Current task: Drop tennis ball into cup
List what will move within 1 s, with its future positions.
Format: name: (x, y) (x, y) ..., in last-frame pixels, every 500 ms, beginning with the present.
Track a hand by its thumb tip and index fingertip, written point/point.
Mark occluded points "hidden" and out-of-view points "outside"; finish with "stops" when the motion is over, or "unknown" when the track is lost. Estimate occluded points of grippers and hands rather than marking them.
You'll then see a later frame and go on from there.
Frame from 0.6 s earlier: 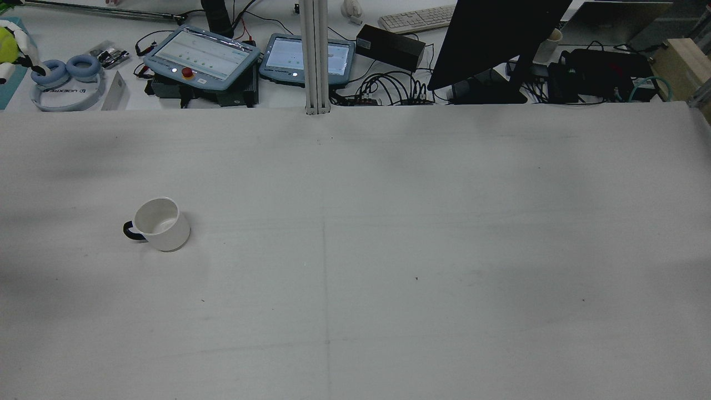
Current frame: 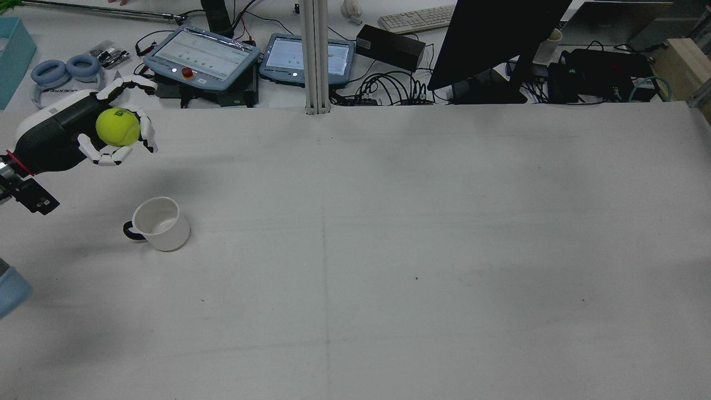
yellow tennis ball: (118, 127) (134, 152) (123, 173)
five-fingered robot hand: (127, 148)/(152, 150) (143, 172)/(164, 174) (129, 192)/(155, 186)

